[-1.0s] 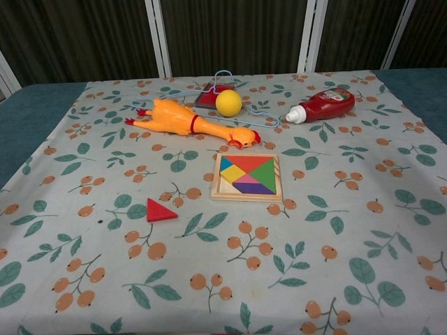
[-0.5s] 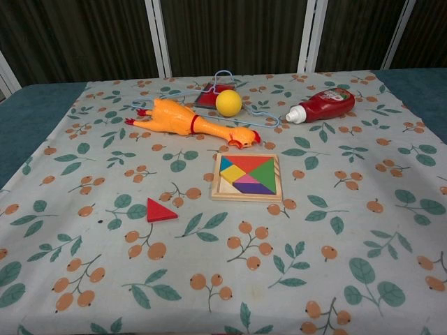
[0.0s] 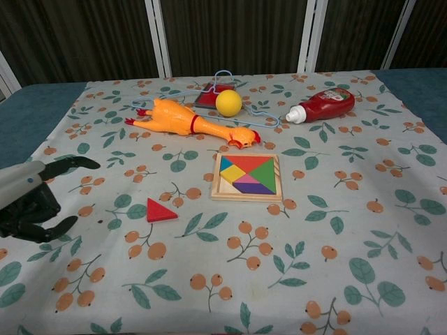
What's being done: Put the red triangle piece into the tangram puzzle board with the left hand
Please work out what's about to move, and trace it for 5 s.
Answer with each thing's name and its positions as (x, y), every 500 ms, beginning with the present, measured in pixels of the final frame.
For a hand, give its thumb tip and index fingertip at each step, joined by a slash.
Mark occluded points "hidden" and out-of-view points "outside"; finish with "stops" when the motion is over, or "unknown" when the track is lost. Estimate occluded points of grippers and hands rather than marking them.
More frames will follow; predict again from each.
red triangle piece: (159, 211) (159, 211) (159, 211) (159, 211) (170, 202) (200, 181) (228, 176) (226, 181) (230, 183) stops
left robot hand: (76, 218)/(99, 166) (121, 226)/(139, 189) (143, 227)/(158, 197) (151, 224)/(163, 200) (165, 214)/(176, 195) (194, 193)/(204, 173) (222, 186)/(232, 169) (221, 190)/(230, 174) (225, 192)/(233, 175) (225, 192)/(234, 176) (227, 195)/(236, 178)

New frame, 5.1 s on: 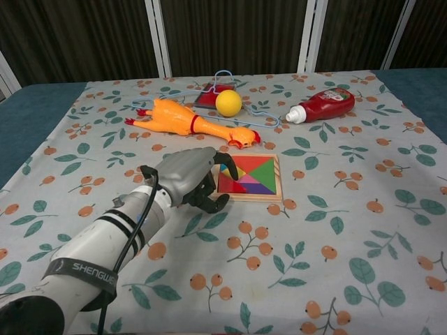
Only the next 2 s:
left robot hand: (228, 195)/(236, 179) (226, 197)/(236, 181) (225, 197)/(234, 180) (221, 190)/(234, 164) outside

